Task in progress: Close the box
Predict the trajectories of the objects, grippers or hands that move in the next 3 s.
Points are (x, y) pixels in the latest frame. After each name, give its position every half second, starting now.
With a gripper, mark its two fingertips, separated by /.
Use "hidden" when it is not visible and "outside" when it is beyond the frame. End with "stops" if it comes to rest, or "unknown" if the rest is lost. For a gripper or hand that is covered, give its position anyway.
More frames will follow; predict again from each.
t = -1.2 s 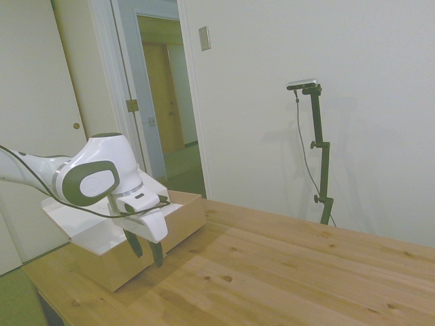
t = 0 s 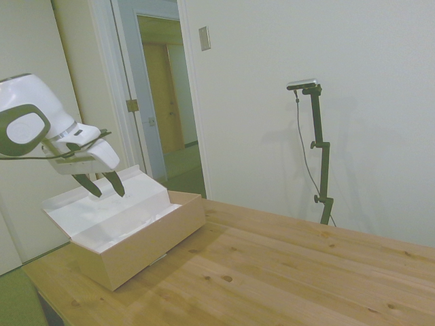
gripper: (120, 190)/(99, 191) (97, 171)/(75, 177) (87, 167)/(68, 177) (86, 175)/(69, 187) (76, 175)/(60, 187) (82, 186)/(66, 198) (84, 171)/(71, 184)

